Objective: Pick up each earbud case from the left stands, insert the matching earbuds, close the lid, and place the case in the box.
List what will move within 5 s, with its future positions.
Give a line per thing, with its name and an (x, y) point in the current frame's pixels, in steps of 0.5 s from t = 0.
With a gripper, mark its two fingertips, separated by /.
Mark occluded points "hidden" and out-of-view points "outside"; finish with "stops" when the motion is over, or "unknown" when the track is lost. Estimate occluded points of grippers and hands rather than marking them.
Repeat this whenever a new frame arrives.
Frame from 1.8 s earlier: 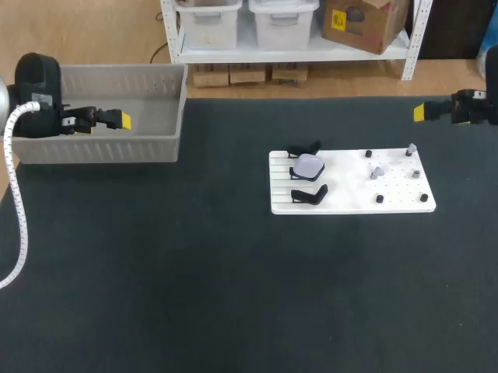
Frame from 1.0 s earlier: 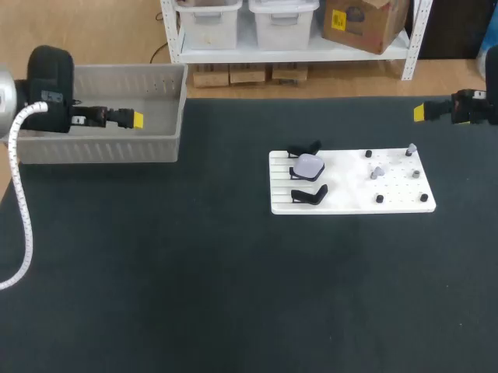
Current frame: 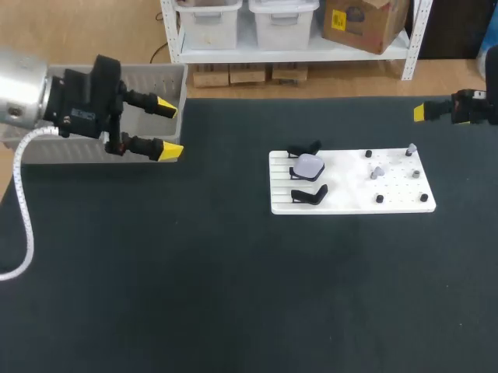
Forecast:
robot's left gripper: (174, 114)/(179, 150) (181, 115)/(178, 148) (214, 131)/(212, 166) (252, 136)/(246, 169) (272, 152)/(265, 181) (281, 158)/(275, 180) (287, 161)/(283, 179) (293, 162)/(290, 177) (296, 163)/(294, 176) (300, 164)/(298, 177) (305, 164)/(303, 176)

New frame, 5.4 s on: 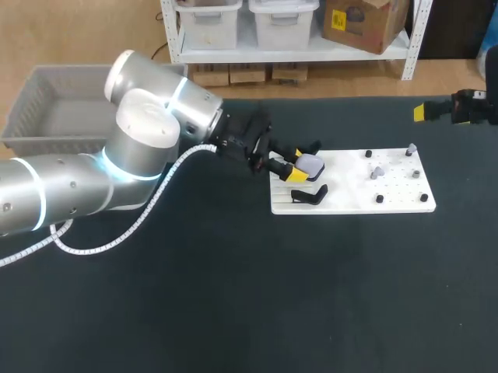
lavender earbud case: (309, 166) (308, 165) (297, 135) (299, 133) stops
robot's left gripper: (308, 166)/(306, 177) (310, 167)/(308, 175) (302, 138)/(300, 147) (304, 131)/(301, 140) (306, 131)/(305, 141) stops
robot's right gripper: (417, 116)/(452, 119) (417, 116)/(452, 119) (417, 116)/(452, 119) (417, 116)/(452, 119) (417, 116)/(452, 119) (417, 116)/(452, 119) (395, 135)/(428, 122) (348, 146)/(382, 129) (309, 148)/(345, 133) (301, 143)/(336, 131) (301, 139)/(336, 128)

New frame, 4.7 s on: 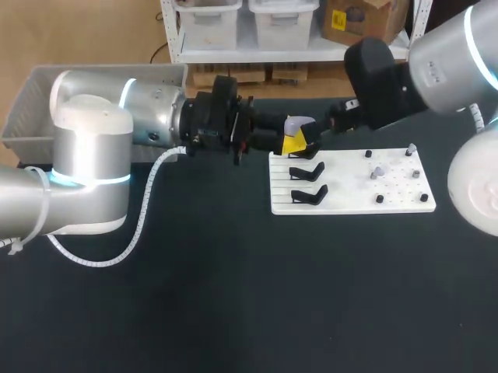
robot's right gripper: (300, 141)/(335, 130) (302, 134)/(338, 125) (320, 108)/(355, 94) (378, 121)/(420, 98) (399, 140)/(440, 116) (395, 142)/(434, 123) (395, 142)/(434, 123) (397, 155)/(433, 132) (404, 154)/(429, 139) (406, 153)/(421, 145) (406, 154)/(422, 146)

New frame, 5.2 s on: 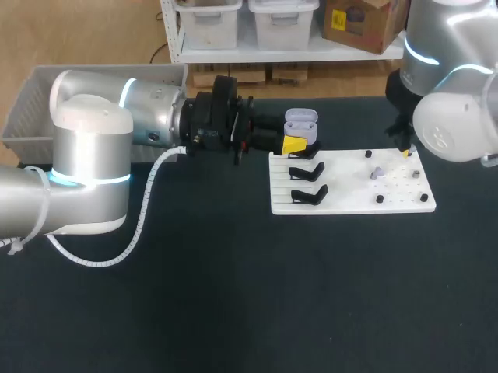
lavender earbud case: (300, 127) (300, 127) (300, 127) (300, 127) (300, 127) (300, 127) (300, 127) (300, 127) (302, 130) (305, 138) (312, 139)
lavender earbud: (412, 148) (414, 148) (415, 141) (414, 134) (409, 129) (392, 130) (371, 127) (351, 122) (325, 118) (326, 117) (320, 128)
robot's left gripper: (307, 131)/(306, 142) (307, 131)/(306, 142) (307, 131)/(306, 142) (307, 131)/(306, 142) (307, 131)/(306, 142) (307, 131)/(306, 142) (307, 131)/(306, 142) (307, 131)/(306, 142) (307, 132)/(305, 142) (310, 141)/(310, 152) (318, 142)/(317, 153)
robot's right gripper: (406, 154)/(422, 146) (409, 153)/(420, 147) (410, 145)/(416, 142) (406, 137)/(414, 134) (407, 133)/(415, 129) (392, 133)/(402, 132) (377, 135)/(388, 135) (346, 124)/(357, 125) (326, 120)/(335, 123) (325, 119)/(335, 123) (320, 132)/(328, 136)

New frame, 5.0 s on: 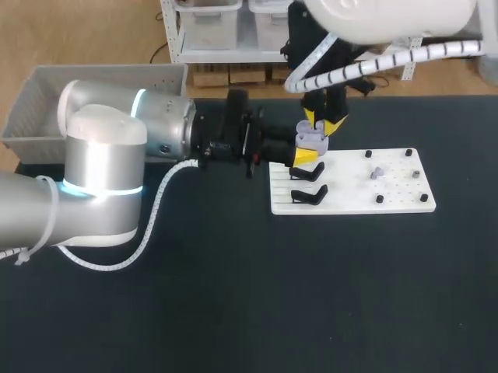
lavender earbud: (320, 127) (317, 133) (318, 133) (320, 133) (321, 134) (320, 138) stops
robot's right gripper: (321, 130)/(329, 134) (318, 136)/(326, 141) (319, 134)/(326, 138) (322, 135)/(329, 139) (323, 136)/(330, 140) (310, 133)/(332, 145) (310, 122)/(357, 144) (375, 132)/(430, 161) (401, 136)/(448, 168) (401, 137)/(446, 171) (391, 144)/(444, 161)

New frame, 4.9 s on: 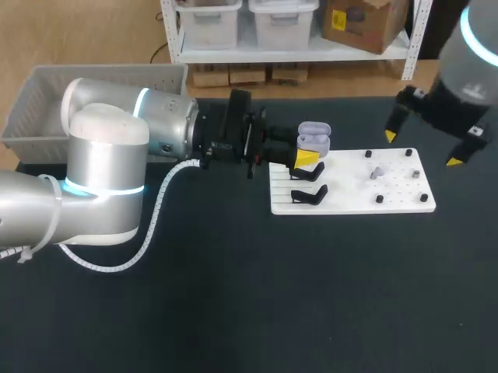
lavender earbud: (378, 172) (378, 172) (378, 172) (378, 172) (378, 172) (378, 172) (378, 172) (378, 172) (384, 161) (411, 142) (392, 124)
robot's right gripper: (395, 141)/(447, 162) (370, 152)/(421, 162) (363, 163)/(411, 174) (367, 168)/(401, 177) (371, 169)/(396, 176) (371, 170)/(390, 175) (372, 171)/(387, 176) (375, 173)/(383, 175) (381, 162)/(389, 165) (405, 143)/(414, 144) (392, 109)/(401, 107)

